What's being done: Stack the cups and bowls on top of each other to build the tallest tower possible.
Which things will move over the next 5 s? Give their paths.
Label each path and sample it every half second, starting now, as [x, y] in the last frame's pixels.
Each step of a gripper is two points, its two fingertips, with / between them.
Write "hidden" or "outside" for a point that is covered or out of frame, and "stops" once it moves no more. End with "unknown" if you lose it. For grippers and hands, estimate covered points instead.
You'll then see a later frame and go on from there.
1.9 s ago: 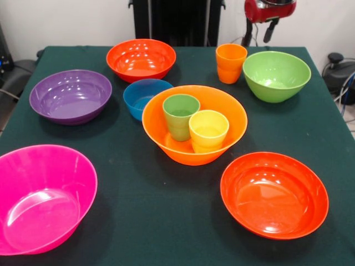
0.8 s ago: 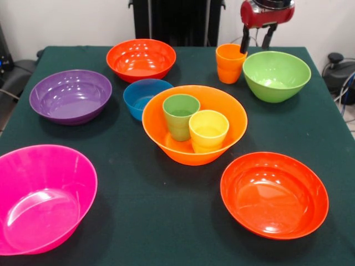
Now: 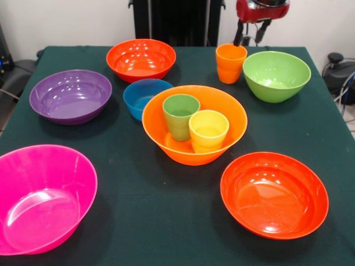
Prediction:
gripper: [257, 43]/[242, 46] [254, 42]/[238, 44] [250, 43]/[235, 45] [247, 44]/[232, 47] [250, 51]/[236, 54] [253, 53]/[238, 55] [248, 55]/[233, 58] [241, 57]/[236, 59] stops

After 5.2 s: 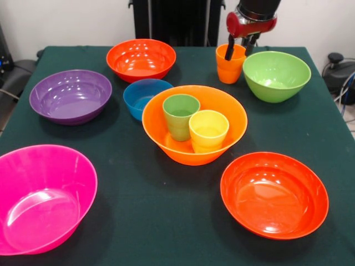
gripper: [247, 56]/[233, 59] [247, 56]/[233, 59] [247, 50]/[232, 53] [246, 42]/[231, 45] [244, 40]/[230, 42] [242, 36]/[228, 39] [246, 34]/[233, 37] [248, 34]/[235, 37] [245, 37]/[232, 40] [245, 37]/[232, 39] [250, 37]/[238, 39]

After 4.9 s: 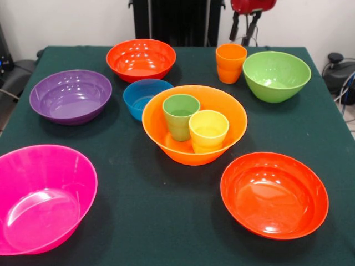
orange cup: [231, 63] [231, 63] [231, 63] [231, 63] [230, 62] [228, 61] [225, 58] [224, 59] [223, 61] [222, 58] [221, 49]
gripper: [249, 37]/[236, 39] [252, 37]/[240, 40] [251, 42]/[239, 44] [245, 46]/[233, 48] [240, 47]/[228, 50] [239, 47]/[227, 49] [240, 50]/[238, 50] [237, 51]/[237, 51] [238, 52]/[238, 52] [237, 49]/[237, 49] [237, 41]/[237, 41]

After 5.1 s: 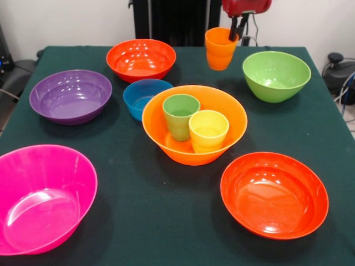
orange cup: [221, 48] [224, 38] [237, 44] [248, 58] [255, 68] [260, 66] [263, 64] [258, 78] [250, 87] [245, 88] [243, 88]
gripper: [237, 40]/[237, 40] [241, 31]/[241, 31] [254, 37]/[254, 37] [269, 51]/[269, 51] [273, 60]/[273, 60] [278, 56]/[278, 56] [282, 55]/[282, 55] [277, 70]/[277, 70] [268, 78]/[268, 78] [263, 79]/[263, 79] [262, 79]/[262, 79]

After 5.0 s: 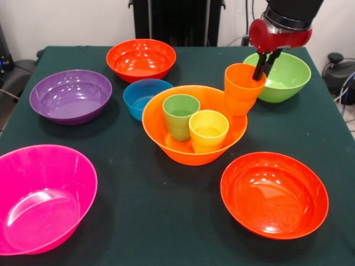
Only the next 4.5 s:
orange cup: [243, 88] [245, 94] [234, 98] [225, 102] [227, 102] [225, 104] [210, 113] stops
large orange bowl: [195, 124] [201, 119] [203, 116] [197, 121] stops
green cup: [181, 116] [189, 110] [193, 107] [187, 113] [187, 113] [185, 113] [175, 111] stops
yellow cup: [209, 132] [216, 127] [217, 125] [208, 131] [208, 131] [207, 131] [202, 132] stops
gripper: [262, 79]/[262, 79] [262, 84]/[262, 84] [251, 90]/[251, 90] [240, 92]/[240, 92] [245, 93]/[245, 93] [247, 94]/[247, 94] [259, 92]/[242, 97] [262, 92]/[245, 97] [259, 72]/[242, 76] [260, 51]/[244, 54]

